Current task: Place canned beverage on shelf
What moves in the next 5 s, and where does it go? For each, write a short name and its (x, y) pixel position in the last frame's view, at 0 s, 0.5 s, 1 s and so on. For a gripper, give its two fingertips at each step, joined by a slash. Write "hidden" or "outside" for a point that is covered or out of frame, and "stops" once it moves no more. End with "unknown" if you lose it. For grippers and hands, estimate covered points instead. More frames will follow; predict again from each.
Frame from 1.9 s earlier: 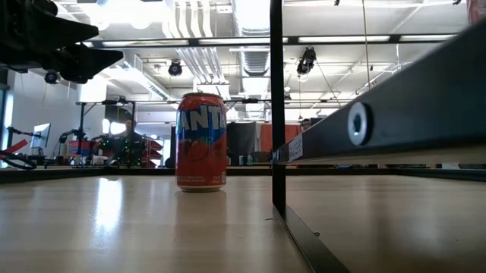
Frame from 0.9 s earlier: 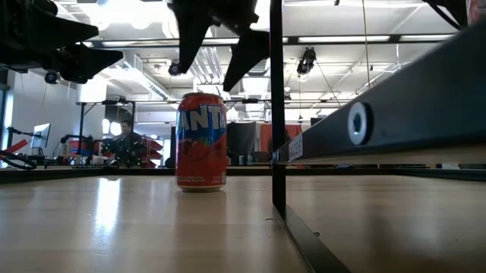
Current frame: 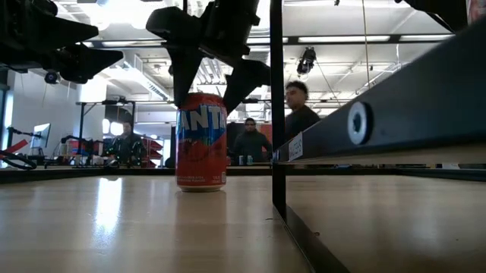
red Fanta strawberry can: (201, 142) (201, 142) (219, 127) (262, 92) (322, 58) (387, 22) (408, 2) (411, 0) (408, 10) (404, 22) (406, 24)
robot's right gripper: (178, 113)/(218, 126) (177, 126)/(216, 138) (194, 125)/(231, 135) (239, 91)/(275, 96) (297, 56)/(337, 64) (364, 22)/(408, 45) outside/(410, 35) outside/(411, 33) (364, 10)/(414, 48) (355, 17)/(406, 55) (350, 5)/(414, 51)

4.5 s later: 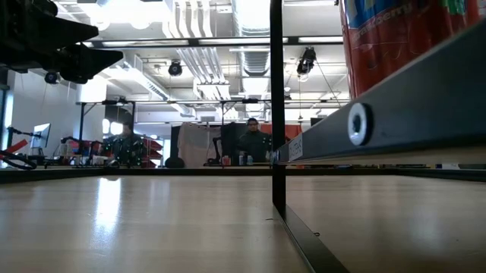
robot's right gripper: (355, 17)/(406, 55) (350, 5)/(414, 51) outside outside outside/(384, 24) (375, 81)/(394, 101) (379, 45)/(366, 68) (387, 78)/(368, 107) (373, 85)/(365, 109) (368, 81)/(366, 103) (365, 85)/(367, 106)

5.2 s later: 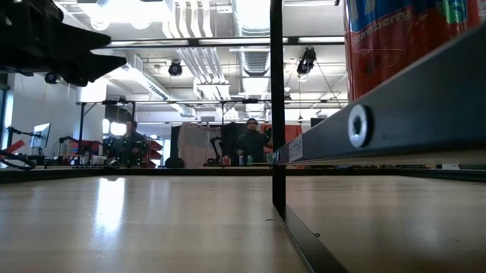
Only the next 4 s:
robot's left gripper: (125, 61)/(112, 43) (128, 69)/(124, 55) stops

